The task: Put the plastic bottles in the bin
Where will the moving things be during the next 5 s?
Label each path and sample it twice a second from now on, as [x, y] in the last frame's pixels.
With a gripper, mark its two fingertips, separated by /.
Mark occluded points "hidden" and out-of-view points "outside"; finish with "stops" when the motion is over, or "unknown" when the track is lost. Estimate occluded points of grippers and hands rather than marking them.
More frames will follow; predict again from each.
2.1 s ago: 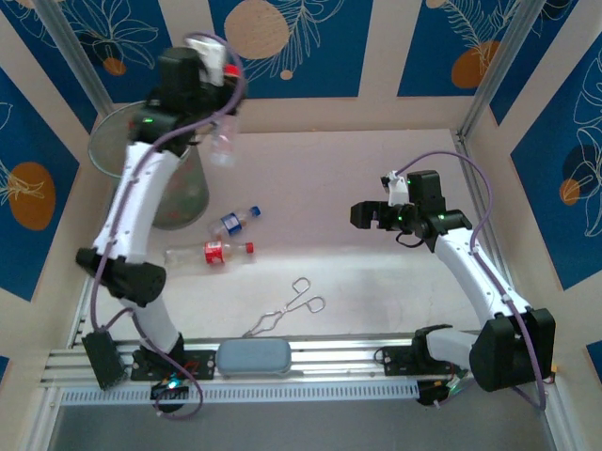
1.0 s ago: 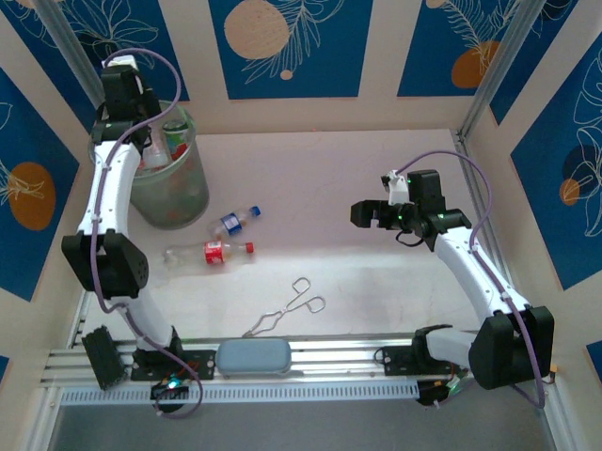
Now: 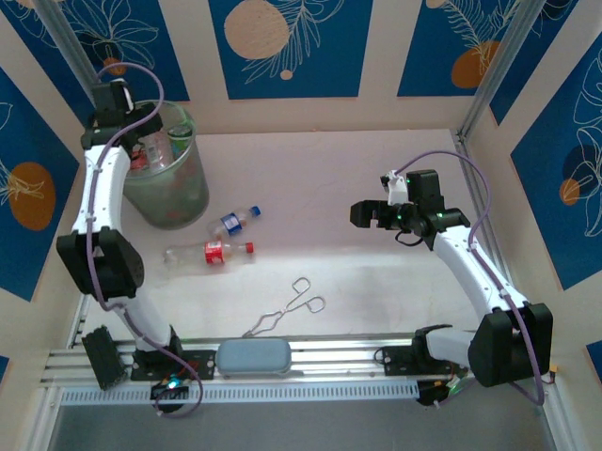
clear cola bottle with red label: [207, 254] [207, 254] [207, 254] [207, 254] [207, 254] [207, 254] [216, 265] [231, 275] [257, 265] [265, 263] [242, 222]
robot's left gripper: [123, 126]/[149, 117] [140, 137]/[153, 131] [137, 135]/[157, 127] [137, 133]/[173, 131] [196, 219]/[229, 226] [204, 238]/[237, 248] [214, 245]/[241, 252] [243, 251]/[261, 256] [277, 235]/[292, 239] [261, 242]/[291, 250] [263, 252]/[283, 258]

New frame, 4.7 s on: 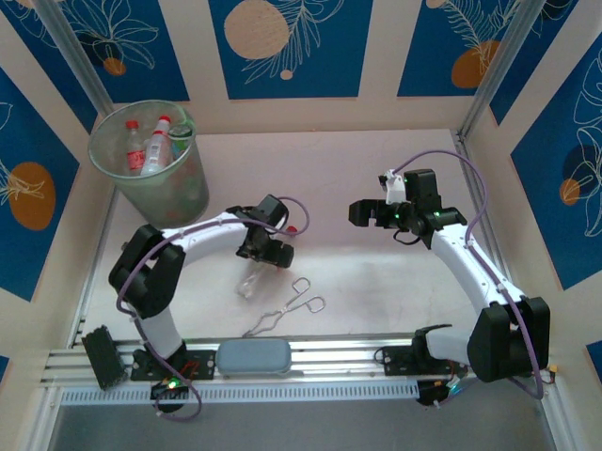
clear cola bottle with red label: [264, 266] [228, 193] [191, 119] [132, 90] [112, 102] [129, 122] [137, 133] stops
robot's left gripper: [258, 253]/[284, 262] [270, 231]/[289, 238] [222, 107]/[241, 111] [109, 92]/[127, 88] [119, 106]/[135, 103] [134, 128]/[149, 126] [128, 137]/[159, 131] [116, 120]/[155, 115] [196, 128]/[233, 142] [238, 196]/[267, 213] [225, 215]/[252, 229]
robot's right gripper: [352, 212]/[380, 212] [351, 213]/[379, 213] [350, 210]/[378, 210] [353, 209]/[381, 209] [355, 211]/[383, 211] [355, 212]/[383, 212] [355, 212]/[383, 212] [354, 211]/[382, 211] [353, 212]/[381, 212] [364, 210]/[392, 212] [366, 210]/[395, 213]

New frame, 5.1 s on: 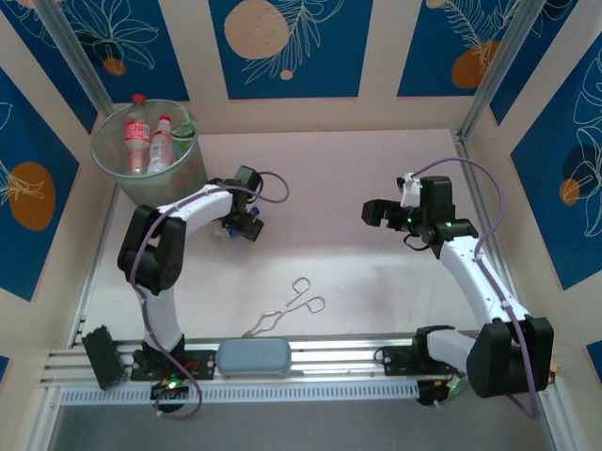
small bottle with blue cap and label: [233, 223] [237, 224] [246, 198] [232, 146] [165, 97] [143, 122] [121, 148] [120, 149] stops
robot's left gripper: [221, 219]/[249, 233] [224, 226]/[243, 235] [239, 205]/[255, 212] [244, 136]/[260, 142] [160, 106]/[177, 104] [100, 115]/[116, 109] [111, 142]/[126, 138] [105, 149]/[139, 139] [103, 143]/[125, 136] [105, 149]/[130, 140] [111, 150]/[152, 144]

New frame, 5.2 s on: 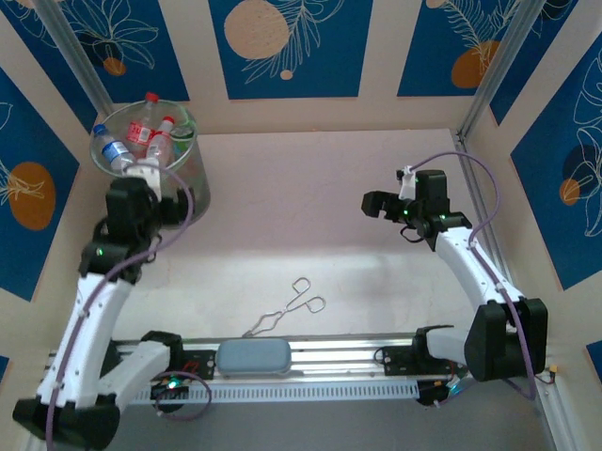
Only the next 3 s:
robot's left gripper: [140, 190]/[182, 188] [158, 238]/[195, 235] [170, 228]/[204, 229] [172, 214]/[206, 216] stops
robot's right gripper: [368, 201]/[397, 205] [385, 214]/[418, 217] [384, 215]/[416, 215] [386, 210]/[418, 212] stops

